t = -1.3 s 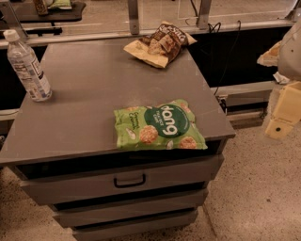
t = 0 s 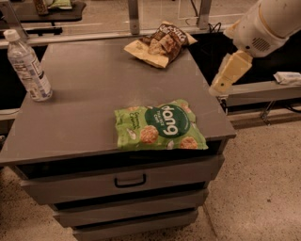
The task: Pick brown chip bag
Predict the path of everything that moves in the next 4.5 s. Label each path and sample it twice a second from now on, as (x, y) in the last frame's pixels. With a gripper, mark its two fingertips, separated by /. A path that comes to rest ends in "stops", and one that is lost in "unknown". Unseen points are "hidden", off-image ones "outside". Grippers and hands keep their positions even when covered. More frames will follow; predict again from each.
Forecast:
brown chip bag: (160, 45) (160, 45) (160, 45) (160, 45) (160, 45) (160, 45) (160, 43) (162, 40) (160, 39) (157, 40)
robot gripper with yellow fingers: (214, 94)/(213, 86) (199, 77)/(199, 71) (181, 66)/(182, 60) (159, 57)/(161, 50) (139, 51)/(143, 44) (142, 56)/(148, 45) (147, 57)/(153, 45) (151, 52)/(155, 42) (151, 47)/(154, 39) (150, 43)/(151, 37)

